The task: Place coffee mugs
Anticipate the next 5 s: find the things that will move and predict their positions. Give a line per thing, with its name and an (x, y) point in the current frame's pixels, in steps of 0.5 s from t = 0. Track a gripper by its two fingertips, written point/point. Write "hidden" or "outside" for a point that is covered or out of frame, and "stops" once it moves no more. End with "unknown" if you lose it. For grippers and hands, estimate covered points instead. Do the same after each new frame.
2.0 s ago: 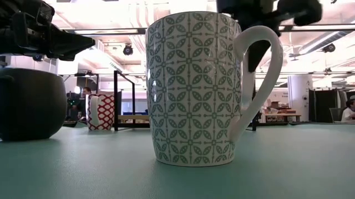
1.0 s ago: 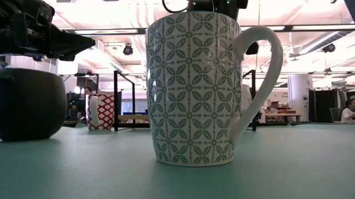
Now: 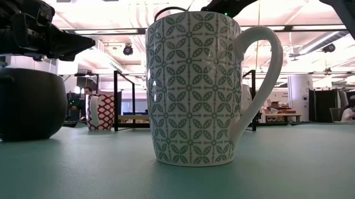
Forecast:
robot's right gripper: (201, 97)/(199, 96) (196, 84)/(194, 84) (192, 85)/(192, 86) (191, 86)/(190, 86) (191, 88)/(191, 88) (191, 88)/(191, 88) (197, 90)/(197, 90) (192, 88)/(192, 88) (192, 87)/(192, 87) (192, 88)/(193, 88) (194, 93)/(194, 92)

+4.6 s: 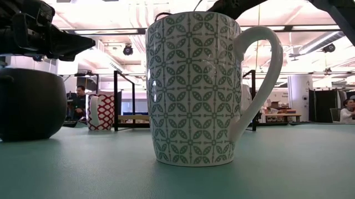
robot's left gripper: (95, 44)/(93, 43) (95, 44)/(93, 43) (95, 44)/(93, 43) (95, 44)/(93, 43) (95, 44)/(93, 43) (95, 44)/(93, 43) (95, 44)/(93, 43) (94, 31)/(93, 29) (89, 7)/(86, 4) (91, 12)/(89, 8) (109, 46)/(110, 43)
robot's right gripper: (192, 88)/(193, 88) (194, 93)/(194, 93) (195, 93)/(195, 93) (195, 93)/(195, 93) (198, 90)/(198, 90) (200, 65)/(200, 66) (204, 41)/(204, 43) (211, 37)/(210, 40) (213, 38)/(213, 41) (221, 41)/(221, 45) (226, 44)/(226, 47)

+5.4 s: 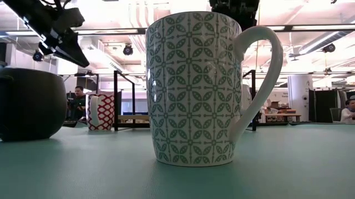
red and white patterned mug: (100, 112) (100, 112) (100, 112) (100, 112) (100, 112) (97, 110) (99, 103) (126, 99) (136, 102) (135, 108) (140, 111)
robot's left gripper: (87, 67)/(88, 66) (89, 85)/(91, 86) (96, 88)/(98, 88) (98, 89)/(100, 89) (98, 95)/(100, 95) (96, 108)/(96, 108) (102, 94)/(102, 94) (125, 87)/(125, 86) (134, 97)/(134, 97) (130, 106)/(129, 106) (140, 91)/(138, 91)
robot's right gripper: (233, 54)/(232, 57) (239, 50)/(239, 53) (249, 50)/(249, 53) (246, 45)/(246, 48) (254, 59)/(254, 63) stops

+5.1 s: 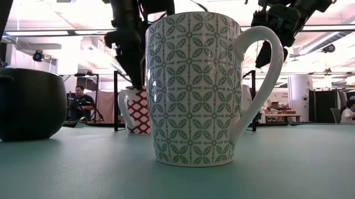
red and white patterned mug: (141, 111) (142, 111) (143, 111) (144, 110) (142, 106) (139, 109) (140, 109) (141, 109) (159, 105) (168, 99) hidden
robot's left gripper: (142, 89)/(140, 89) (150, 90)/(153, 88) (149, 108)/(149, 108) (142, 100)/(141, 100) (137, 100)/(136, 100) (142, 99)/(135, 98) (164, 84)/(169, 79) (161, 102)/(167, 100) (163, 100)/(163, 100) (164, 78)/(164, 78) (155, 86)/(155, 86)

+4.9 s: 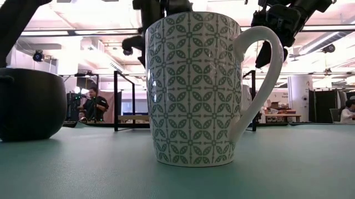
red and white patterned mug: hidden (158, 98) (151, 99) (144, 100) stops
robot's left gripper: (157, 84)/(156, 84) (150, 91)/(150, 91) (148, 93)/(147, 93) (141, 95)/(141, 95) (140, 97)/(140, 97) (141, 97)/(141, 97) (144, 91)/(144, 91) (147, 78)/(147, 77) (146, 66)/(145, 63) (107, 57)/(107, 53) (69, 66)/(72, 64)

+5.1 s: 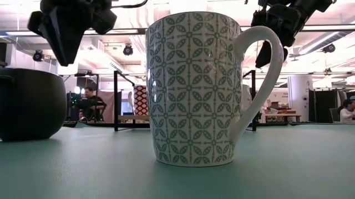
black rounded mug: (28, 104) (28, 104) (30, 104) (59, 105) (100, 101) (126, 98) (120, 103) (119, 106) stops
robot's left gripper: (67, 66)/(71, 64) (59, 74)/(68, 72) (55, 87)/(64, 86) (74, 89)/(74, 88) (110, 84)/(110, 84) (105, 83)/(104, 82) (96, 86)/(94, 86) (122, 67)/(113, 64) (136, 58)/(128, 50) (137, 72)/(135, 65) (131, 83)/(131, 77)

